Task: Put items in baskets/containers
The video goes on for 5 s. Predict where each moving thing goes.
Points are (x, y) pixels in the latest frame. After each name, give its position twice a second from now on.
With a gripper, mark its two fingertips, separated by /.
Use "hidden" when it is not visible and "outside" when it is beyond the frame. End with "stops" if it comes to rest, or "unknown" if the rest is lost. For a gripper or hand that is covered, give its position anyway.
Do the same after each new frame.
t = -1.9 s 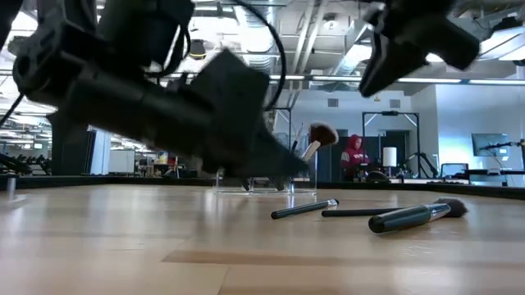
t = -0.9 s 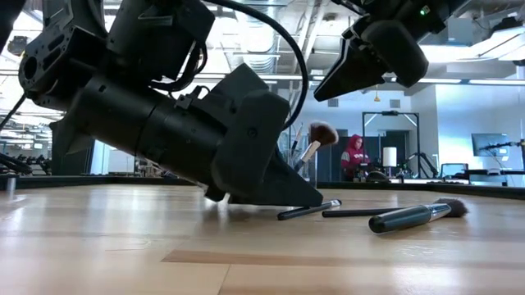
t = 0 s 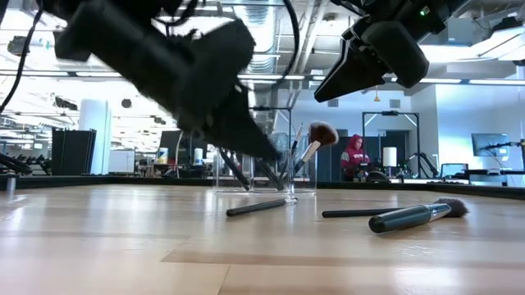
small black eyeshadow brush: (263, 206) (261, 204) (270, 204) (270, 204) (270, 204) (270, 204) (264, 188) (261, 182) (258, 186) (256, 186) (260, 138)
robot's left gripper: (271, 158)/(276, 159) (258, 209)/(266, 210) (261, 230)/(262, 230) (266, 226)/(267, 227) (265, 224)/(266, 225) (269, 217)/(269, 217) (276, 171)/(276, 171) (271, 181)/(272, 181) (269, 185)/(269, 185) (268, 186)/(268, 186) (248, 83)/(249, 82)
robot's right gripper: (316, 98)/(316, 96) (316, 98)/(315, 96) (316, 98)/(315, 97) (306, 199)/(304, 194) (313, 193)/(305, 186) (312, 207)/(306, 199) (311, 207)/(309, 204) (305, 205)/(303, 202) (301, 201)/(300, 199) (301, 199)/(301, 199) (303, 156)/(303, 156)

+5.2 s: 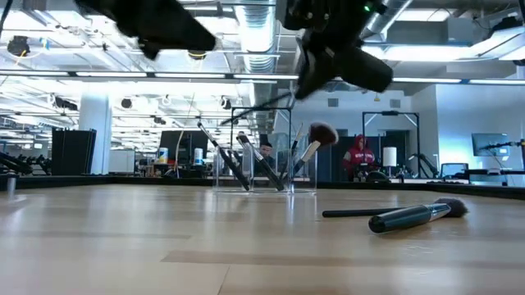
small black eyeshadow brush: (263, 106) (267, 104) (261, 120) (254, 137) (257, 156) stops
clear acrylic brush holder: (266, 170) (266, 170) (271, 170) (275, 170) stops
robot's left gripper: (217, 47)/(217, 45) (165, 91)/(165, 91) (162, 100)/(162, 100) (162, 100)/(162, 100) (163, 99)/(163, 98) (164, 96)/(164, 95) (165, 94)/(165, 94) (165, 93)/(165, 93) (165, 93)/(165, 93) (166, 91)/(166, 91) (169, 89)/(169, 89)
robot's right gripper: (298, 103)/(298, 103) (286, 89)/(286, 89) (272, 123)/(272, 123) (261, 125)/(256, 121) (264, 75)/(262, 69) (305, 60)/(304, 58) (309, 102)/(305, 101) (310, 50)/(307, 52) (314, 52)/(310, 54) (313, 52)/(310, 54) (319, 70)/(317, 73)

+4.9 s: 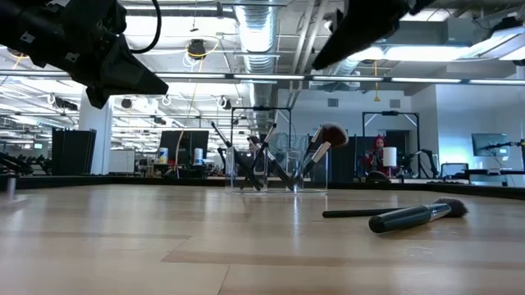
thick black blush brush: (418, 216) (418, 216) (418, 216) (418, 216) (418, 216) (418, 216) (418, 216) (418, 216) (419, 213) (421, 201) (423, 189)
robot's left gripper: (167, 89)/(167, 89) (183, 88)/(183, 88) (191, 78)/(191, 78) outside outside outside (244, 54)/(238, 43) (242, 55)/(235, 43) stops
robot's right gripper: (316, 61)/(314, 64) (334, 59)/(332, 65) (344, 33)/(344, 41) (378, 73)/(377, 82) (349, 90)/(351, 97) (366, 84)/(366, 93) (353, 90)/(354, 97) (406, 182)/(401, 186) (386, 163)/(376, 163) (420, 173)/(398, 176) (456, 252)/(422, 240)

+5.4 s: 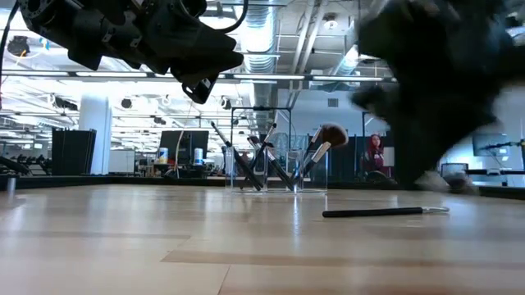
thick black blush brush: (425, 179) (376, 158) (328, 136) (300, 145) (292, 159) stops
slim black makeup brush: (386, 212) (386, 212) (386, 212) (386, 212) (386, 212) (386, 212) (386, 212) (380, 211) (372, 209) (366, 208) (361, 208)
robot's left gripper: (240, 58)/(233, 47) (240, 58)/(233, 47) (239, 61)/(232, 50) (238, 63)/(232, 52) (238, 63)/(232, 52) (237, 63)/(230, 52) (237, 61)/(230, 49) (245, 54)/(239, 42) (245, 53)/(239, 41) (259, 94)/(256, 84) (318, 174)/(318, 169)
robot's right gripper: (414, 199)/(407, 197) (319, 98)/(317, 94) (309, 113)/(305, 110) (309, 136)/(304, 134) (297, 125)/(289, 119) (320, 86)/(319, 81) (423, 126)/(414, 124) (403, 196)/(396, 194) (409, 229)/(404, 226) (395, 230)/(394, 230) (379, 216)/(379, 216)

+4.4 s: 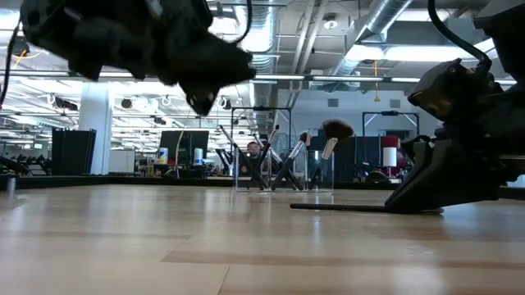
slim black makeup brush: (367, 208) (362, 208) (358, 208) (354, 207) (354, 206) (351, 202) (346, 195) (347, 196) hidden hidden hidden
robot's left gripper: (254, 70)/(250, 59) (315, 165)/(315, 160) (314, 198)/(315, 195) (315, 197)/(316, 195) (316, 194)/(317, 193) (309, 206)/(310, 206) (309, 205)/(310, 205) (309, 203)/(310, 204) (312, 191)/(312, 191) (251, 95)/(251, 95) (222, 31)/(222, 30)
robot's right gripper: (397, 232)/(396, 232) (382, 220)/(382, 220) (374, 210)/(373, 210) (373, 209)/(372, 208) (372, 208)/(372, 208) (367, 200)/(366, 199) (366, 199)/(366, 199) (367, 199)/(366, 199) (350, 180)/(348, 177) outside (271, 38)/(272, 41)

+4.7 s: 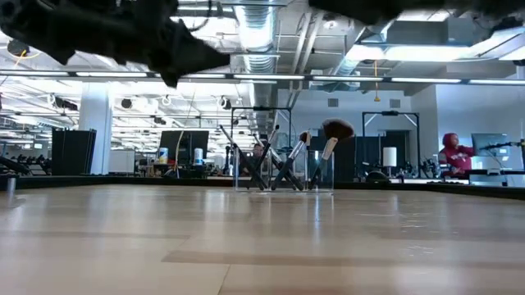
slim black makeup brush: hidden hidden (238, 8) (240, 10) (236, 36) (265, 85) (317, 137) (310, 153) (307, 156) stops
robot's left gripper: (230, 64)/(230, 64) (221, 26)/(221, 25) (221, 23)/(221, 23) (221, 25)/(221, 24) (221, 61)/(222, 59) (216, 85)/(219, 81) (216, 85)/(219, 81) (216, 85)/(218, 81) (194, 54)/(195, 49) (125, 20)/(119, 10) (127, 34)/(120, 26)
robot's right gripper: outside (258, 35)/(260, 39) outside/(246, 4) outside (243, 7)/(244, 8) (280, 74)/(280, 74) (316, 124)/(317, 124) (302, 145)/(308, 144) (323, 57)/(329, 59) (387, 45)/(388, 51) (422, 43)/(417, 49)

